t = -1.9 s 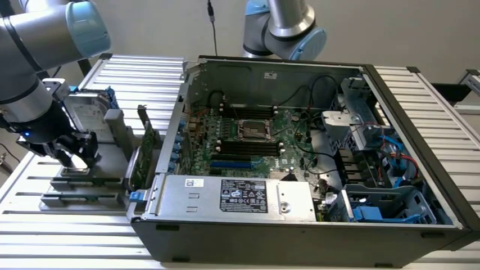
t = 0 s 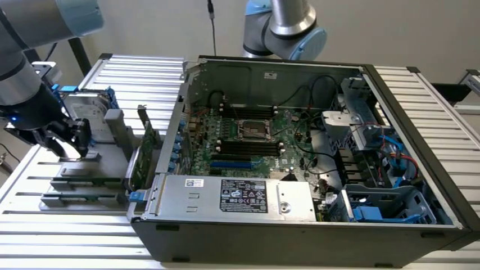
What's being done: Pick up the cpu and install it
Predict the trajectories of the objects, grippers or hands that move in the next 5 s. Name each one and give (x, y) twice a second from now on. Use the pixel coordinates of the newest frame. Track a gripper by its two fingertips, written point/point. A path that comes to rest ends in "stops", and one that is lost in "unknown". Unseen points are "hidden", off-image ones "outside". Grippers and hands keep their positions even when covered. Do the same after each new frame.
silver square CPU: (72, 149) (70, 142) (68, 135) (66, 128) (63, 121) (69, 113) (77, 105) (85, 96) (94, 90) (108, 90) (122, 91)
gripper: (84, 153)/(63, 153) (80, 147)/(58, 147) (76, 140)/(53, 140) (73, 132)/(50, 132) (76, 124)/(52, 124) (84, 115)/(58, 115) (91, 105)/(64, 105) (99, 97)/(72, 96) (112, 94)/(84, 94) (125, 94)/(97, 93) (139, 94)/(111, 93)

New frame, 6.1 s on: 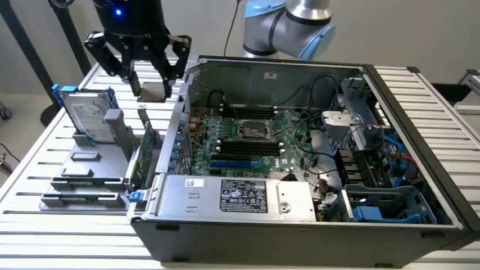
silver square CPU: (152, 92) (166, 92) (180, 91) (194, 91) (208, 90) (220, 89) (230, 88) (240, 88) (247, 88) (249, 89) (252, 91)
gripper: (169, 94)/(142, 93) (182, 94)/(155, 94) (196, 94)/(169, 94) (210, 94)/(183, 93) (223, 93)/(198, 92) (234, 92)/(210, 92) (244, 91)/(221, 91) (253, 90)/(230, 90) (260, 89)/(239, 89) (265, 89)/(245, 88) (266, 91)/(246, 90)

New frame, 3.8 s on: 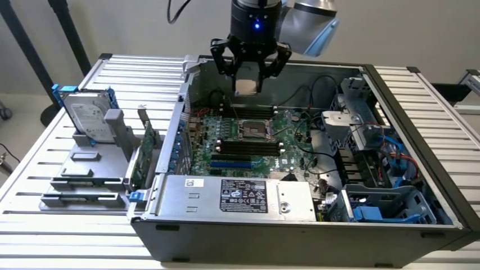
silver square CPU: (246, 87) (248, 88) (251, 90) (253, 91) (256, 93) (256, 94) (256, 94) stops
gripper: (257, 90)/(236, 89) (264, 89)/(243, 88) (266, 90)/(246, 89) (266, 93)/(246, 92) (266, 96)/(246, 95) (266, 98)/(246, 97) stops

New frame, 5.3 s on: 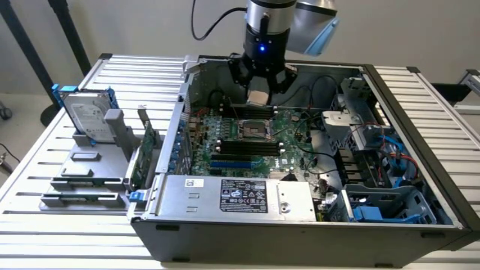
silver square CPU: (257, 98) (258, 100) (258, 101) (256, 102) (255, 103) (254, 104) (253, 104) stops
gripper: (267, 102)/(248, 98) (268, 104)/(249, 98) (268, 105)/(250, 99) (268, 107)/(251, 100) (267, 109)/(250, 100) (264, 110)/(248, 100) (261, 111)/(246, 100) (260, 112)/(247, 101) (260, 113)/(247, 101) stops

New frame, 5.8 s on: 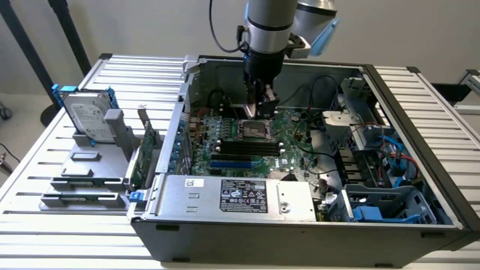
silver square CPU: (253, 110) (254, 111) (255, 113) (255, 115) (256, 117) (256, 118) stops
gripper: (258, 118)/(252, 104) (258, 120)/(253, 106) (258, 122)/(254, 108) (257, 124)/(255, 110) (256, 126)/(255, 112) stops

